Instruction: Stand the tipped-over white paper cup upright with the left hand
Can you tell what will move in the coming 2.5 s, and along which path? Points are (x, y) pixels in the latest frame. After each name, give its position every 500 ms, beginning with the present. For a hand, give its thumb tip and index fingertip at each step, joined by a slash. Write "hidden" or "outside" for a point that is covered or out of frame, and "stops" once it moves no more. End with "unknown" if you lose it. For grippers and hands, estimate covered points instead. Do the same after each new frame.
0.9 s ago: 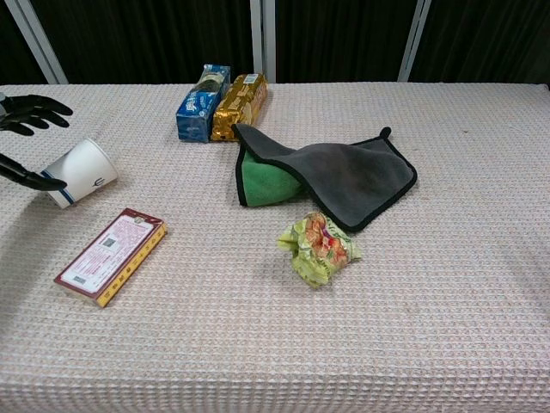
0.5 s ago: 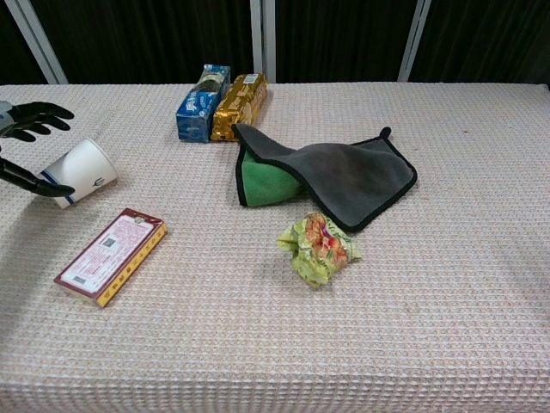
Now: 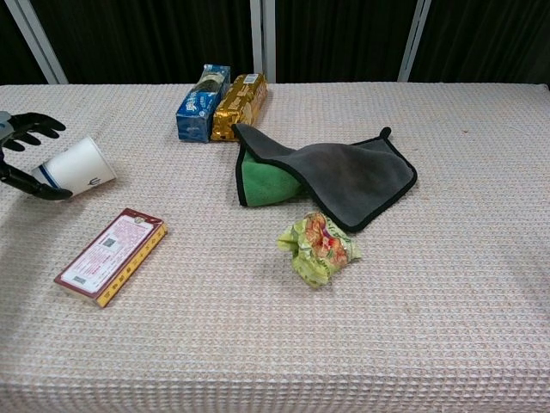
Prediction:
white paper cup: (77, 169) (74, 157) (71, 153) (85, 152) (103, 153) (104, 152)
left robot hand: (71, 194)/(64, 128) (70, 183)/(68, 137) (48, 169)/(75, 132) (53, 159)/(100, 135) (72, 147)/(125, 109) outside

